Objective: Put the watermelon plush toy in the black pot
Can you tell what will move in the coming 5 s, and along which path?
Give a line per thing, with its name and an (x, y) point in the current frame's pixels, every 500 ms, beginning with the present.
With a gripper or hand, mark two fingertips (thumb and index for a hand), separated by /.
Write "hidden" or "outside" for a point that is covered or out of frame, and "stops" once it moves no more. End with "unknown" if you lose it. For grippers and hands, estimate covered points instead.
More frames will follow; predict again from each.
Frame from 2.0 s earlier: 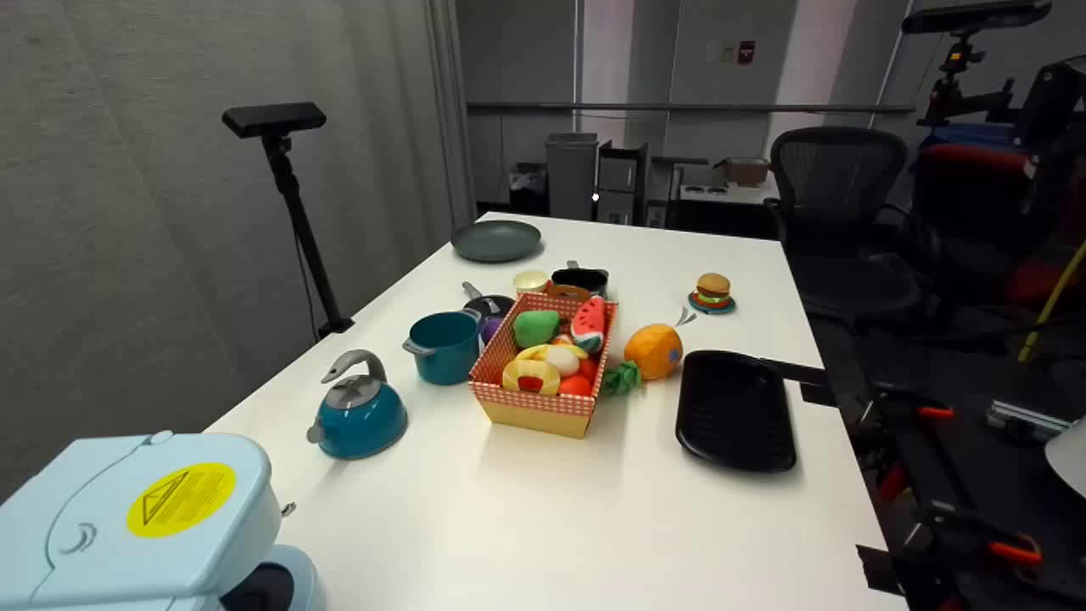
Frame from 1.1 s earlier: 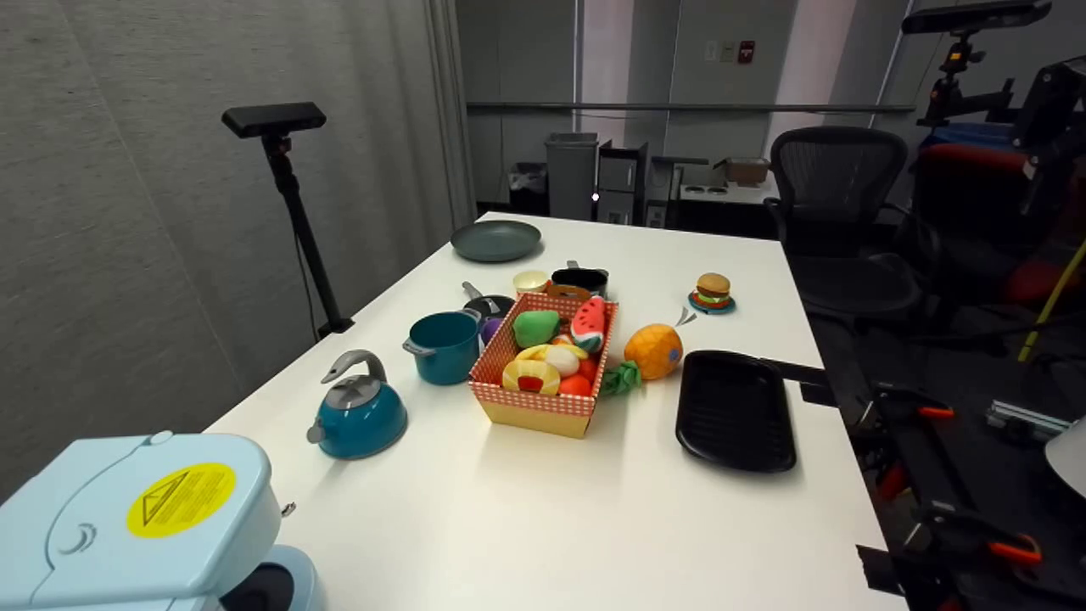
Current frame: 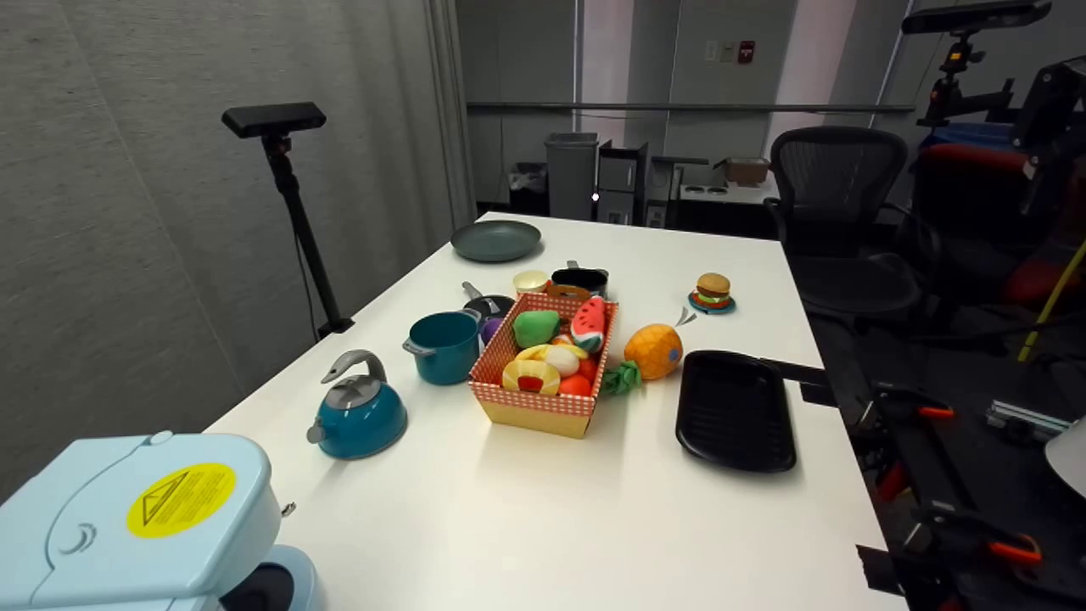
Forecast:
human hand: outside outside outside outside (1071, 222)/(1045, 234) (1058, 220)/(1027, 231) (1037, 220)/(1002, 227) (1011, 218)/(972, 224) (994, 210)/(955, 214) outside (1079, 249)/(1054, 256)
gripper: (1043, 212)/outside (1039, 217)/outside (992, 224)/outside (922, 231)/(983, 279) (871, 233)/(907, 271) (823, 245)/(834, 273) (768, 248)/(759, 269) (732, 243)/(710, 258) (713, 237)/(683, 249) (702, 231)/(669, 237) (700, 235)/(666, 243)

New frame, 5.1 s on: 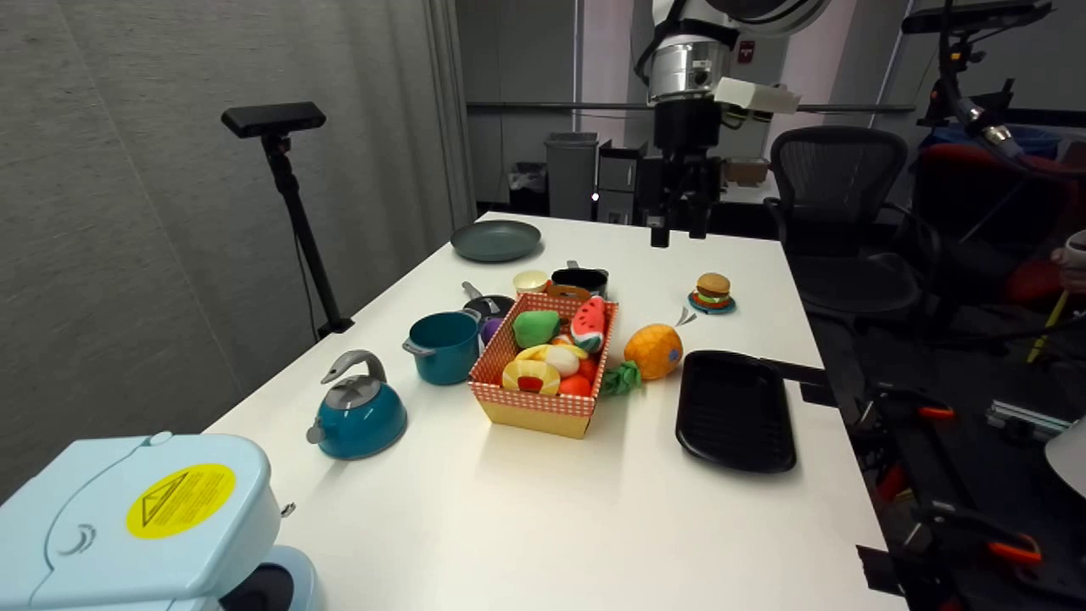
human hand: (1079, 249)/(1054, 256) (1049, 254)/(1011, 262) (1023, 270)/(983, 278) (1014, 288)/(973, 296) (1016, 302)/(976, 310) (1017, 310)/(977, 318) (1017, 318)/(978, 326) (1015, 326)/(976, 334) (1012, 335)/(973, 342) (1013, 341)/(975, 347) (1021, 334)/(986, 342)
gripper: (695, 238)/(660, 246) (669, 241)/(628, 249) (645, 244)/(601, 251) (622, 254)/(577, 262) (610, 272)/(566, 282) (603, 283)/(558, 294) (603, 293)/(560, 305) (608, 307)/(565, 320) (600, 316)/(558, 331) (597, 324)/(555, 339) (587, 332)/(563, 340)

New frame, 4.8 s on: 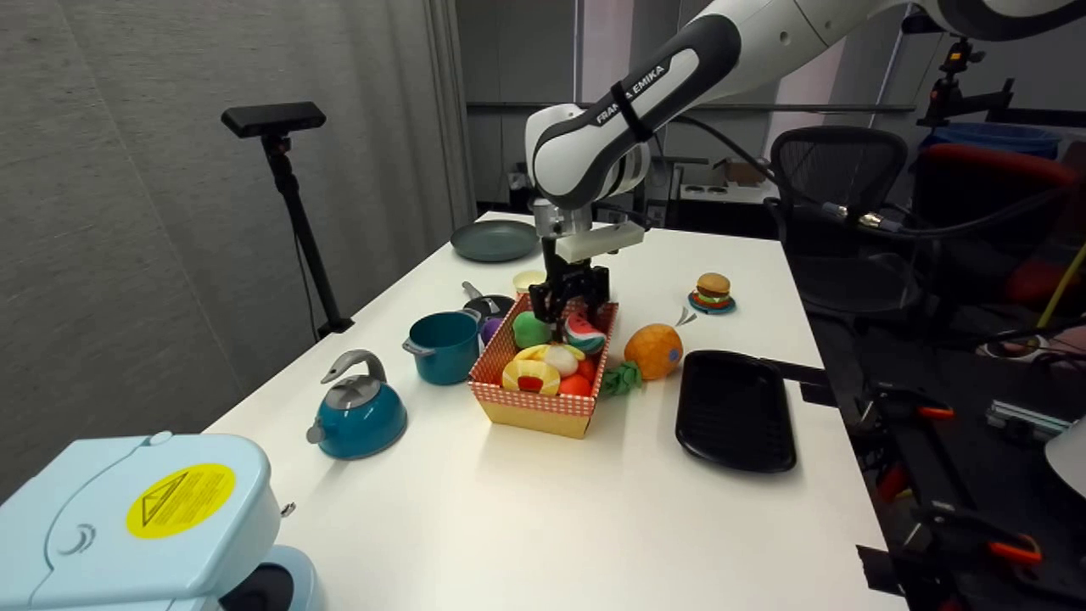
watermelon slice plush toy: (584, 333) (583, 335) (577, 317) (588, 293) (596, 274) (600, 262) (605, 251) (607, 244) (605, 242) (601, 240) (598, 263)
human hand: (1016, 343)/(979, 350) (1029, 320)/(996, 330) (1061, 285)/(1027, 294) (1057, 264)/(1022, 272) (1046, 251)/(1010, 259) (1021, 250)/(987, 256) (996, 248)/(963, 253) (976, 249)/(944, 251) (963, 248)/(933, 249) stops
gripper: (591, 329)/(559, 341) (578, 334)/(568, 338) (569, 318)/(564, 320) (579, 291)/(574, 292) (592, 272)/(588, 272) (599, 256)/(594, 256) (603, 250)/(599, 250) (603, 245)/(598, 245) (602, 245)/(597, 244) (596, 243)/(591, 243) (608, 241)/(583, 238)

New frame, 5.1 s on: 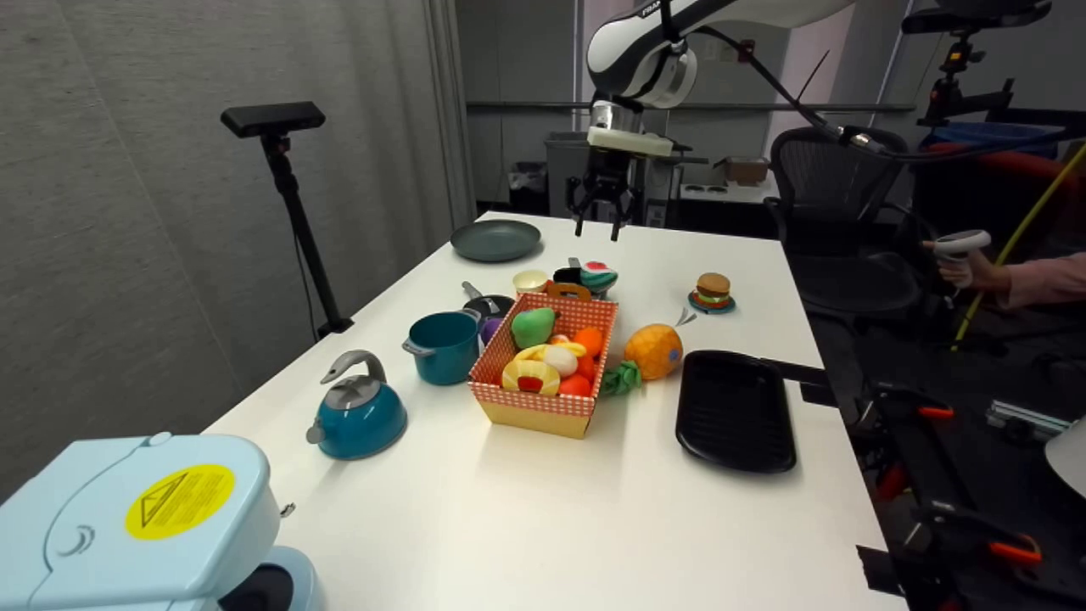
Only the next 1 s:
watermelon slice plush toy: (597, 275) (570, 282) (570, 282)

